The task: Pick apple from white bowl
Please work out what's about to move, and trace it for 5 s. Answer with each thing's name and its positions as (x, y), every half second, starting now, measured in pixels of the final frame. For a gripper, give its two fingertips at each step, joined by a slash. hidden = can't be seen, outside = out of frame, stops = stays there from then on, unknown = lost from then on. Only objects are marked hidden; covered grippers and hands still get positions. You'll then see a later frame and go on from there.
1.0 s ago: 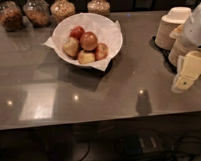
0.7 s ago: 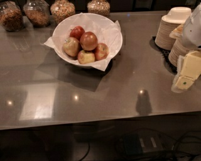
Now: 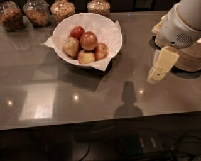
robot gripper with yellow fingers: (151, 81)/(153, 31) (132, 73)/(139, 27) (115, 64)/(125, 24) (101, 57)/(113, 23) (91, 56)/(105, 23) (86, 56)/(99, 24) (84, 57)/(96, 26) (82, 58)/(94, 27) (80, 58)/(91, 31) (81, 54)/(90, 32) (81, 51)/(89, 34)

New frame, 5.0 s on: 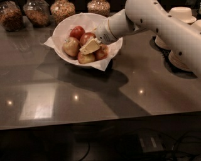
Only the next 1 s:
large red apple: (89, 42) (92, 34) (97, 23)
robot gripper with yellow fingers: (81, 51)/(89, 34) (84, 45)/(93, 26) (90, 37)/(98, 15)

